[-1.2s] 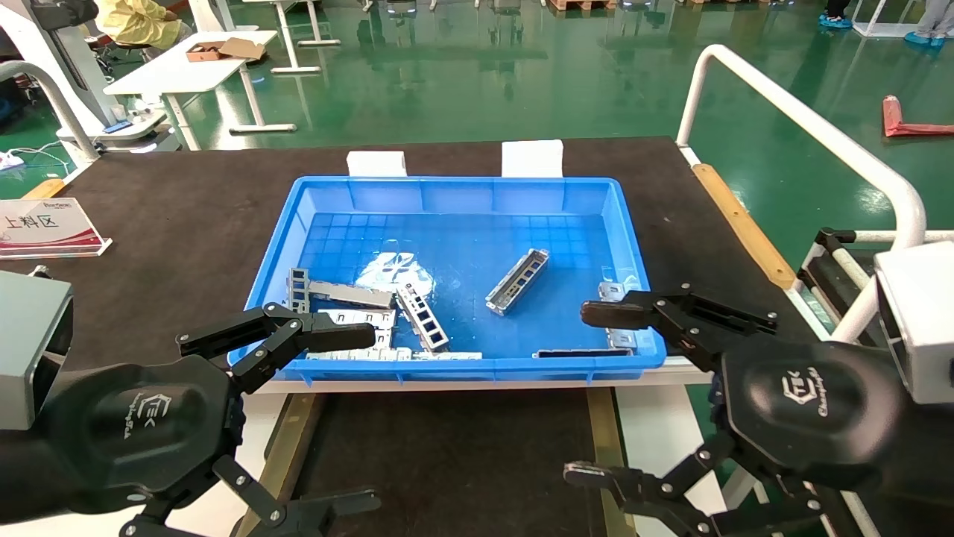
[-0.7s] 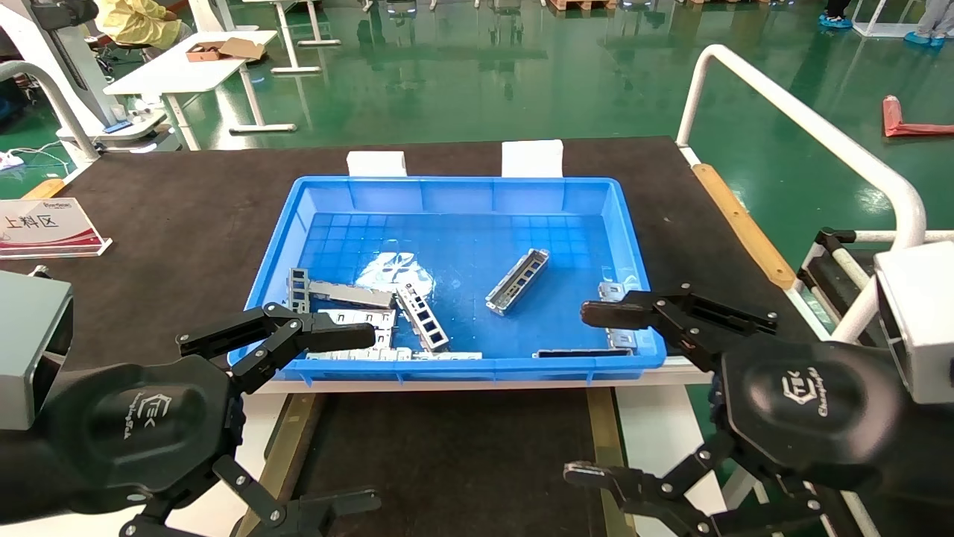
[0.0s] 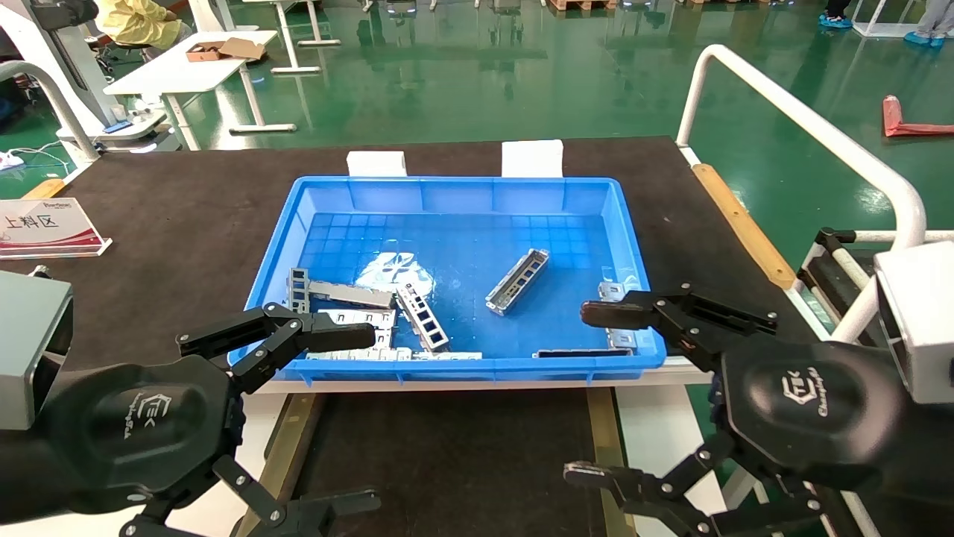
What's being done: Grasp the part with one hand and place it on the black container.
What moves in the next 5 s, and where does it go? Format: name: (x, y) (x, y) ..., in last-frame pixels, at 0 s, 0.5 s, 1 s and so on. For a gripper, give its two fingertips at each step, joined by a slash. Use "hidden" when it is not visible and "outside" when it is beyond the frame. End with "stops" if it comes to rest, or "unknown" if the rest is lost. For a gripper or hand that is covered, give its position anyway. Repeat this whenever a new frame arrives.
perforated gray metal bracket: (517, 282) (517, 282) (517, 282) (517, 282) (517, 282) (517, 282) (517, 282) (522, 279) (537, 243) (574, 222) (588, 337)
robot's left gripper: (365, 475)/(363, 347) (421, 427)/(407, 325) (504, 333)/(476, 268) (544, 288)/(510, 242) (524, 304)/(488, 267) (516, 306)/(480, 274) (512, 301)/(483, 277) (506, 297)/(492, 285) (517, 267)/(506, 258) (549, 239)/(539, 227) (552, 363)/(544, 346)
robot's right gripper: (628, 457)/(631, 333) (628, 457)/(631, 333) (628, 457)/(631, 333) (628, 457)/(631, 333) (628, 457)/(631, 333) (626, 455)/(629, 335) (615, 437)/(619, 345) (605, 408)/(607, 366) (603, 391)/(603, 381) stops

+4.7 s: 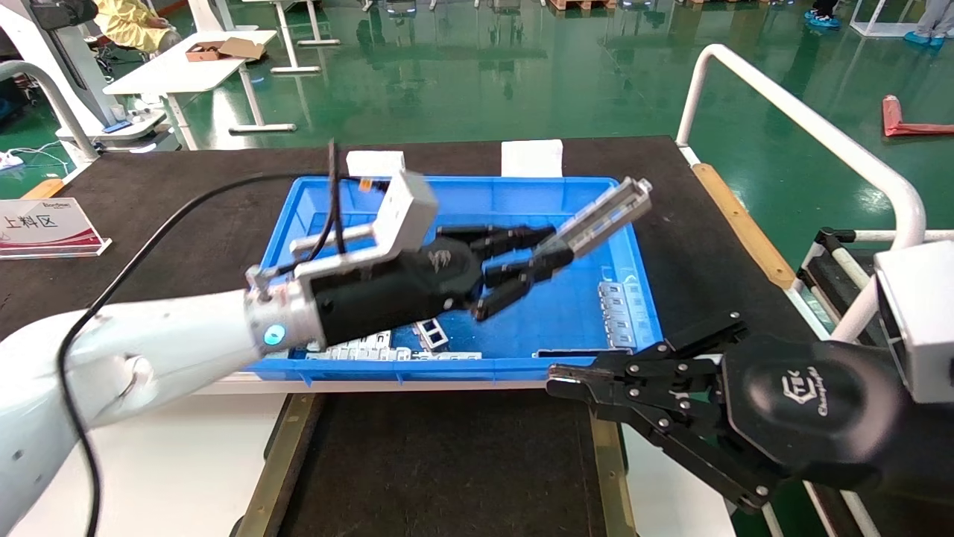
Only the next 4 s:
perforated gray metal bracket: (593, 222) (584, 413) (517, 494) (493, 459) (476, 434) (473, 434) (475, 439) stops
robot's left gripper: (554, 270)/(545, 257) (543, 432)/(534, 414) (492, 507)/(482, 495) (471, 480)/(460, 475) (469, 454)/(458, 452) (466, 455)/(455, 455) (466, 458)/(450, 458) (474, 469)/(444, 458) (474, 513)/(439, 472)
robot's right gripper: (603, 389)/(603, 383) (603, 389)/(603, 383) (603, 389)/(603, 383) (603, 389)/(603, 383) (603, 389)/(603, 383) (603, 389)/(603, 383) (603, 397)/(605, 376) (609, 422)/(612, 355) (621, 448)/(625, 339)

